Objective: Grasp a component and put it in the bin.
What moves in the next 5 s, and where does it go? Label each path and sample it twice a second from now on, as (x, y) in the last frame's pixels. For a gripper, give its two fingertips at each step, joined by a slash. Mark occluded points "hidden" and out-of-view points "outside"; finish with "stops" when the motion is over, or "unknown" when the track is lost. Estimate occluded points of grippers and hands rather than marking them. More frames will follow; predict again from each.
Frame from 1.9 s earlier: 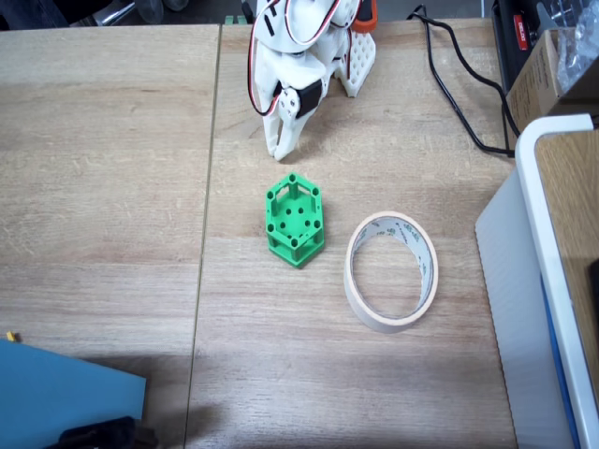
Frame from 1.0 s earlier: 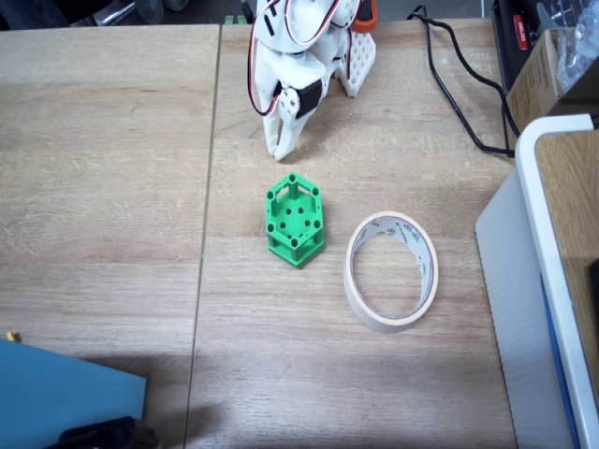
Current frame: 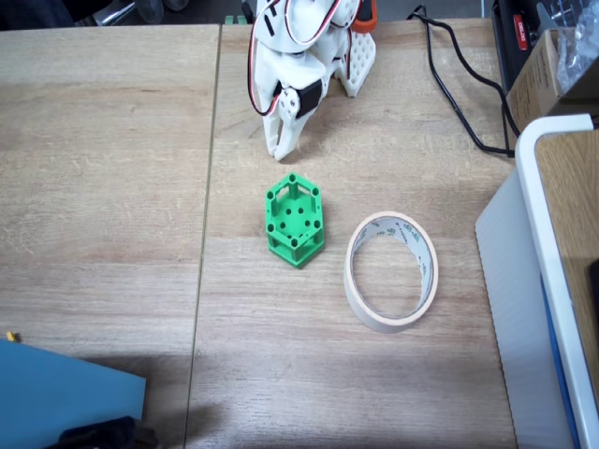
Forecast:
gripper: (278, 152)/(278, 152) (252, 140)/(252, 140) (256, 145)/(258, 146) (260, 154)/(280, 164) (254, 173)/(277, 185) (246, 190)/(262, 205) (260, 185)/(273, 200) (282, 192)/(297, 205) (285, 191)/(300, 204) (287, 187)/(302, 200) (288, 188)/(291, 191)

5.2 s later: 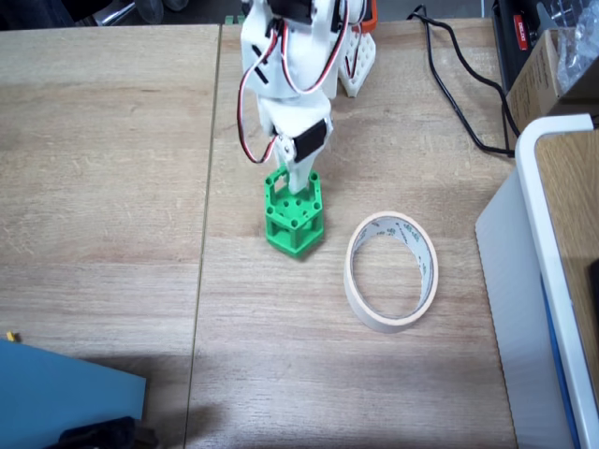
green hexagonal component: (294, 211) (284, 215) (377, 248) (393, 251) (392, 256) (394, 267) stops
gripper: (287, 189)/(289, 191) (281, 197)/(283, 199) (356, 220)/(360, 221) (373, 220)/(376, 220) (372, 220)/(376, 220) (373, 221)/(387, 223) (376, 222)/(393, 223) (337, 216)/(338, 216) (212, 157)/(212, 158) (210, 145)/(210, 145) (231, 154)/(231, 155)

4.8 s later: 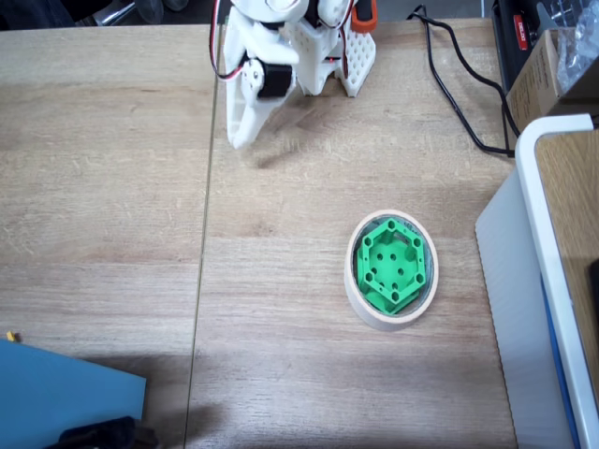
gripper: (227, 152)/(227, 152) (237, 156)/(237, 156) (266, 136)/(266, 136) (262, 138)/(262, 138) (268, 138)/(268, 138) stops

